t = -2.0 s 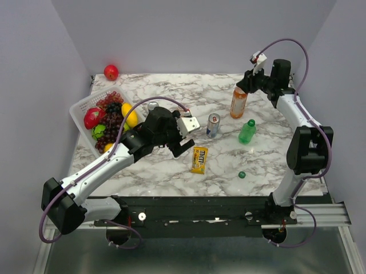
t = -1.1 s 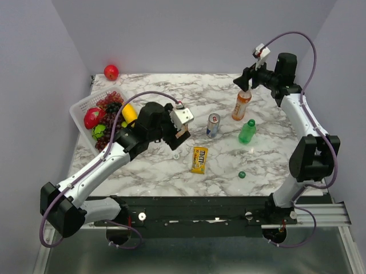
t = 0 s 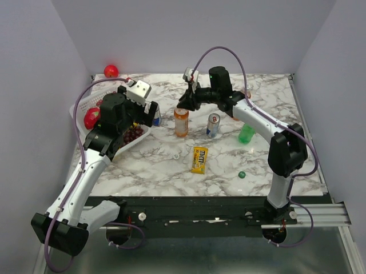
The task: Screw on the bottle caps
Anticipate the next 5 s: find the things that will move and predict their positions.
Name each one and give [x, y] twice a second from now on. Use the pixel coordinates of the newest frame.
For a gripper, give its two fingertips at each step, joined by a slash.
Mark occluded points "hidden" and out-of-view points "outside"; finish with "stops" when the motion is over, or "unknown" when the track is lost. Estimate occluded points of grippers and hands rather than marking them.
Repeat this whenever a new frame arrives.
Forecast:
orange drink bottle: [182, 120] [180, 116] [176, 116] [173, 118] [169, 120] [146, 99] [143, 102] [142, 106] [142, 107] [143, 107] [155, 112]
robot's left gripper: [137, 99]/[156, 109] [159, 122]/[172, 136] [166, 119]/[178, 133] [175, 123]/[182, 134] [169, 125]/[174, 133] [147, 99]/[155, 104] [145, 108]/[153, 112] [144, 111]/[152, 115] [144, 112]/[152, 117] [145, 112]/[153, 117] [151, 109]/[157, 114]
robot's right gripper: [177, 106]/[179, 102] [176, 94]/[176, 92] [174, 93]/[174, 91] [174, 97]/[174, 94] [190, 95]/[192, 86] [182, 146]/[180, 135] [180, 159]/[177, 147] [175, 163]/[172, 154] [175, 161]/[173, 154] [176, 159]/[174, 154] [190, 144]/[189, 138]

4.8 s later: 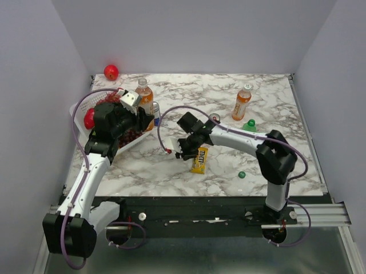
orange drink bottle: [145, 105] [173, 127] [181, 139] [187, 149] [188, 149] [187, 147] [185, 148] [184, 148] [184, 148] [185, 146] [186, 145]
white bottle cap: hidden hidden hidden [201, 142] [200, 141] [198, 138] [195, 136] hidden hidden hidden hidden
robot's left gripper: [146, 110]/[154, 115] [172, 127]/[175, 136] [189, 148]/[189, 158] [191, 149]/[191, 158] [191, 148]/[192, 157] [188, 146]/[191, 155] [185, 147]/[188, 155] [183, 148]/[186, 156] [182, 150]/[187, 157] [184, 147]/[188, 154] [185, 144]/[190, 152]
robot's right gripper: [184, 158]/[183, 154] [201, 131]/[200, 125] [204, 141]/[203, 135] [201, 146]/[199, 139] [200, 145]/[198, 139] [197, 140]/[196, 133] [192, 135]/[194, 130] [190, 130]/[193, 126] [190, 127]/[194, 123] [188, 128]/[194, 120] [186, 127]/[193, 116]

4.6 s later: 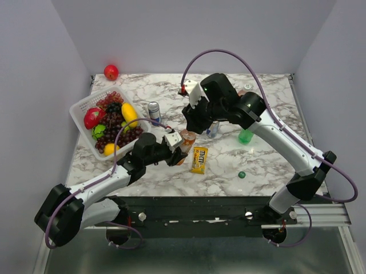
white bottle cap: hidden hidden [190, 127] [191, 127] [191, 127] [191, 127] [194, 130] [194, 134] [194, 134] hidden hidden
robot's right gripper: [188, 128]/[194, 120] [186, 127]/[193, 115] [185, 123]/[193, 110] [189, 122]/[196, 110] [192, 125]/[199, 113] [191, 126]/[197, 114] [201, 146]/[201, 122] [197, 149]/[192, 125] [197, 150]/[192, 127] [199, 150]/[194, 127] [199, 148]/[195, 125]

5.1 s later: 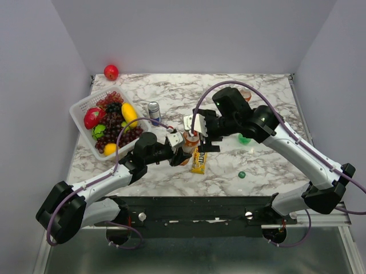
orange drink bottle: [189, 146] [188, 145] [189, 147] [188, 151] [188, 152] [188, 152] [187, 151] [184, 148] [179, 143] [177, 142] [177, 140]
white bottle cap: hidden hidden [204, 139] [202, 146] hidden hidden hidden [198, 143] hidden hidden hidden
robot's left gripper: [188, 147]/[192, 154] [188, 145]/[192, 153] [187, 150]/[189, 158] [185, 152]/[186, 161] [185, 152]/[186, 161] [185, 152]/[186, 161] [185, 152]/[186, 161] [183, 151]/[185, 159] [177, 145]/[181, 153] [172, 143]/[176, 150] [171, 141]/[176, 148]
robot's right gripper: [199, 148]/[196, 125] [200, 147]/[199, 124] [211, 133]/[208, 115] [211, 152]/[202, 135] [209, 155]/[201, 141] [206, 154]/[199, 143] [203, 150]/[199, 143] [199, 145]/[197, 138] [192, 133]/[193, 128] [190, 132]/[193, 129] [189, 127]/[193, 124]

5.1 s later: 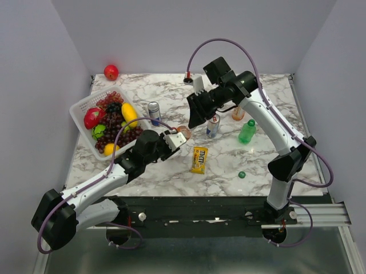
orange drink bottle: [177, 139] [182, 138] [187, 140] [189, 140] [188, 139] [182, 131] [180, 128] [183, 129] [187, 132] stops
white bottle cap: hidden [197, 127] [203, 133] [205, 136] [203, 134] [198, 124] hidden [199, 122] [203, 127] stops
robot's left gripper: [172, 140]/[177, 147] [178, 139]/[182, 147] [184, 141]/[186, 149] [185, 142]/[186, 151] [185, 142]/[186, 150] [177, 131]/[181, 138] [167, 129]/[172, 135] [175, 131]/[179, 138] [182, 136]/[184, 145] [184, 140]/[185, 148] [185, 138]/[186, 146]
robot's right gripper: [190, 126]/[194, 122] [192, 116]/[199, 106] [213, 137]/[209, 118] [207, 142]/[201, 130] [206, 138]/[202, 131] [195, 125]/[194, 118] [190, 122]/[193, 120] [193, 116]/[202, 110] [214, 138]/[211, 119] [208, 139]/[203, 124] [205, 135]/[203, 129]

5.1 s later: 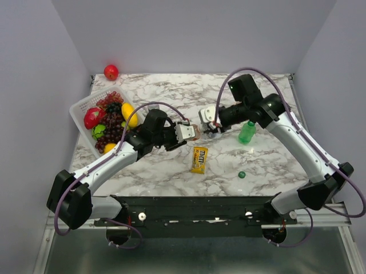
orange drink bottle: [187, 134] [175, 115] [182, 122] [190, 130] [190, 131] [186, 124] [182, 116] [187, 121] [191, 126] [191, 121] [191, 115]
white bottle cap: [204, 129] hidden hidden [209, 127] [207, 128] [206, 126] hidden [203, 113] [203, 112] [202, 106] [201, 102]
robot's left gripper: [183, 135]/[185, 144] [164, 115]/[169, 122] [170, 119]/[174, 126] [185, 130]/[186, 138] [186, 134]/[187, 142] [178, 120]/[182, 127] [167, 113]/[171, 119] [180, 120]/[183, 127] [191, 128]/[193, 136] [192, 125]/[196, 132] [189, 113]/[195, 119]
robot's right gripper: [203, 131]/[201, 124] [189, 109]/[192, 106] [195, 106]/[199, 102] [213, 141]/[209, 122] [207, 135]/[204, 124] [198, 116]/[198, 110] [194, 112]/[199, 111] [209, 124]/[209, 108] [203, 115]/[203, 102] [201, 108]/[201, 104] [199, 101]/[201, 97]

